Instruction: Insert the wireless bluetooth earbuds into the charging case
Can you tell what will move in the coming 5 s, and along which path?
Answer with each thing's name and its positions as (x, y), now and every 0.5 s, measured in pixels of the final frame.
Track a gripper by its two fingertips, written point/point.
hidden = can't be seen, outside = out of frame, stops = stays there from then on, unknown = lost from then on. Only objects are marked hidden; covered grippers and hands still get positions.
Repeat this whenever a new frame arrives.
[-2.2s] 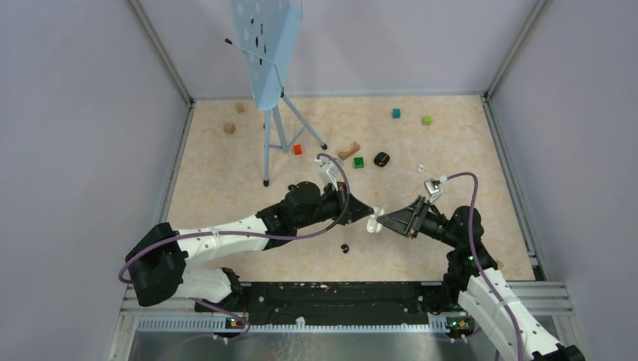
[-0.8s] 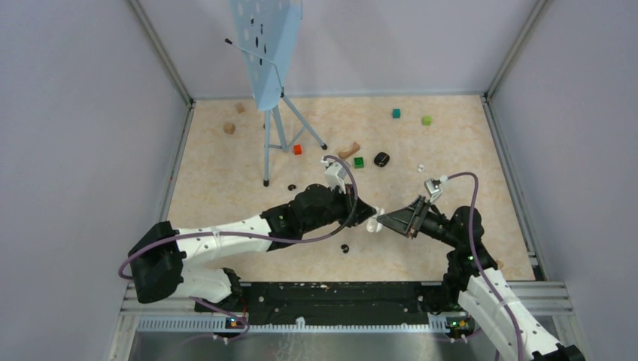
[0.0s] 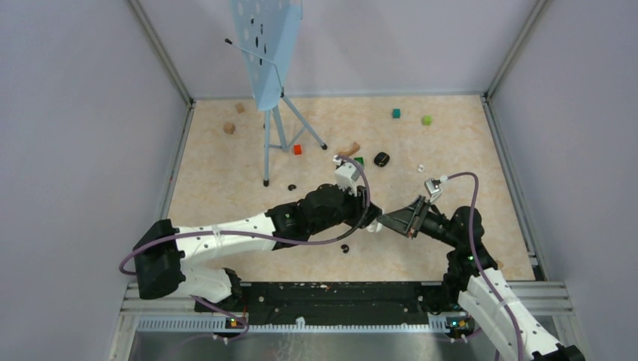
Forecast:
robot's left gripper: (375, 208)/(381, 210) (373, 206)/(378, 208) (376, 206)/(380, 208) (376, 210)/(378, 211) (377, 211)/(377, 211) (375, 213)/(375, 213) (376, 211)/(376, 211) (377, 209)/(377, 209) (369, 207)/(379, 211) (368, 196)/(383, 202) (355, 193)/(368, 197)
robot's right gripper: (378, 217)/(378, 218) (378, 217)/(378, 218) (378, 217)/(378, 218) (378, 217)/(378, 218) (378, 217)/(378, 218) (378, 217)/(378, 219) (378, 217)/(379, 218) (378, 216)/(379, 218) (378, 217)/(379, 218) (379, 218)/(379, 220) (378, 230)/(379, 230)

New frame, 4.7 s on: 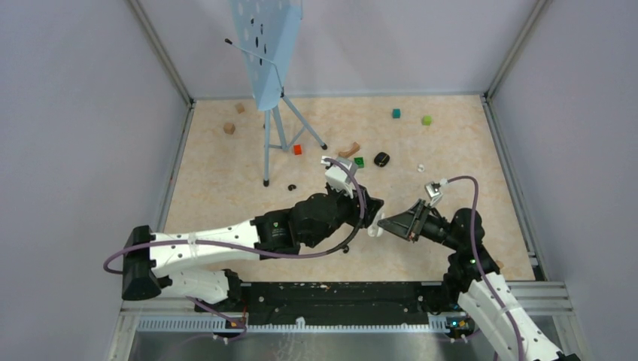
white charging case: (376, 224) (376, 234) (375, 232) (376, 234) (376, 234) (376, 234) (384, 232) (411, 221) (444, 210) (462, 211) (455, 205)
robot's left gripper: (367, 194)/(382, 200) (340, 199)/(349, 201) (357, 214)/(367, 221) (367, 210)/(378, 216) (367, 215)/(377, 220) (370, 216)/(378, 221) (367, 212)/(379, 218) (371, 183)/(389, 191) (397, 167)/(415, 179) (417, 156)/(431, 166) (414, 161)/(427, 168)
robot's right gripper: (379, 222)/(379, 223) (379, 232)/(379, 232) (378, 231)/(378, 231) (378, 232)/(379, 232) (378, 232)/(379, 232) (378, 232)/(379, 232) (380, 229)/(382, 229) (414, 212)/(417, 214) (449, 200)/(453, 204) (467, 204)/(471, 207) (458, 199)/(462, 203)

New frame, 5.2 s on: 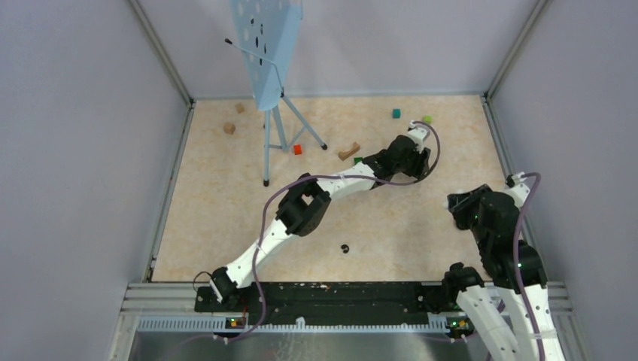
white charging case: (452, 201) (452, 199) (461, 200) (460, 205) (463, 211) (464, 211) (461, 209) stops
robot's left gripper: (415, 162)/(427, 168) (418, 165)/(427, 169) (422, 168)/(426, 169) (416, 171)/(416, 171) (409, 158)/(419, 162) (407, 167)/(423, 173) (416, 171)/(428, 177) (419, 170)/(428, 174) (418, 172)/(425, 176) (408, 178)/(415, 182) (399, 174)/(406, 178)
robot's right gripper: (453, 196)/(456, 200) (452, 195)/(456, 199) (460, 196)/(464, 200) (459, 201)/(463, 205) (464, 208)/(468, 211) (466, 208)/(471, 211) (461, 206)/(466, 209) stops

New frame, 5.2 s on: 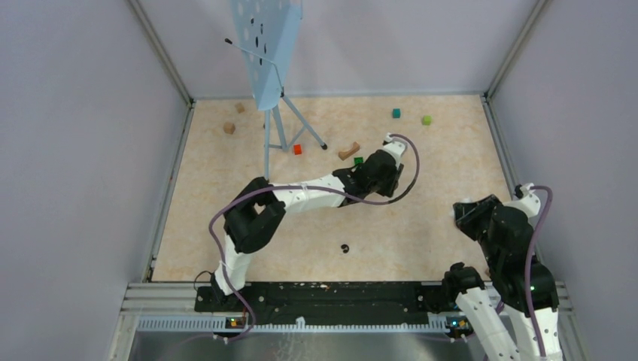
white charging case: (458, 207) (441, 210) (424, 212) (422, 212) (422, 212) (422, 213) (422, 213) (422, 215) (424, 216) (427, 217) (432, 214)
robot's left gripper: (389, 182)/(397, 185) (362, 221)/(369, 225) (347, 216)/(363, 223) (350, 214)/(363, 222) (346, 203)/(357, 209) (352, 208)/(362, 214) (358, 213)/(367, 219) (361, 221)/(370, 228) (367, 223)/(375, 231) stops
robot's right gripper: (458, 205)/(463, 208) (439, 201)/(443, 204) (423, 208)/(427, 211) (422, 209)/(425, 212) (422, 210)/(426, 212) (422, 210)/(426, 212) (422, 210)/(426, 213) (423, 211)/(426, 214) (423, 212)/(427, 214) (426, 215)/(430, 217) (431, 212)/(435, 215)

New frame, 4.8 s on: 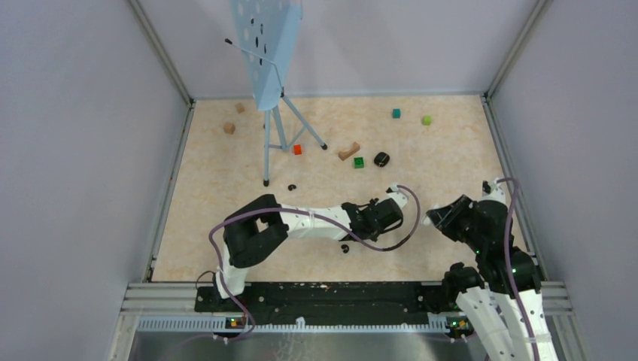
white charging case: (430, 216) (435, 211) (449, 209) (449, 210) (448, 210) (448, 210) (435, 210) (403, 208) (393, 209) stops
white earbud: hidden hidden hidden hidden hidden hidden hidden hidden (372, 213) (378, 218) (385, 216)
robot's left gripper: (369, 222)/(374, 228) (369, 219)/(379, 227) (371, 223)/(378, 228) (369, 224)/(375, 229) (367, 222)/(372, 225) (366, 220)/(367, 221) (363, 213)/(363, 213) (356, 199)/(356, 199) (368, 209)/(368, 209) (378, 212)/(378, 212) (382, 214)/(382, 214)
robot's right gripper: (431, 212)/(435, 215) (435, 208)/(439, 211) (450, 204)/(455, 207) (450, 205)/(454, 208) (449, 206)/(454, 209) (449, 206)/(453, 209) (437, 207)/(442, 209) (399, 210)/(402, 211) stops

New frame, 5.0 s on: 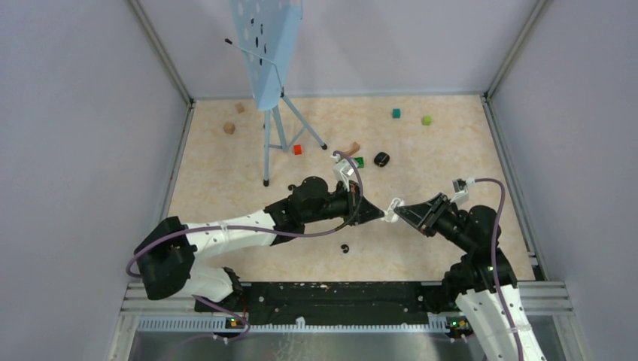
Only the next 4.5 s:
white charging case: (394, 209) (395, 210) (395, 211) (396, 212) (397, 213) (397, 213) (397, 213) (395, 214) (391, 214) (377, 218)
white earbud: (398, 204) (399, 204) (399, 206) (400, 207) (400, 207) (400, 208) (400, 208) (398, 208) (394, 208) (379, 212)
robot's left gripper: (383, 213)/(383, 213) (386, 214)/(386, 214) (387, 212)/(387, 212) (390, 215)/(390, 215) (394, 215)/(394, 215) (390, 214)/(390, 214) (390, 216)/(390, 216) (386, 214)/(392, 218) (381, 208)/(391, 215) (326, 192)/(341, 196)
robot's right gripper: (396, 208)/(398, 210) (397, 208)/(398, 210) (397, 210)/(398, 211) (397, 211)/(398, 213) (397, 211)/(399, 213) (397, 212)/(398, 214) (397, 212)/(398, 214) (396, 212)/(397, 214) (393, 212)/(394, 214) (379, 217)/(380, 218)

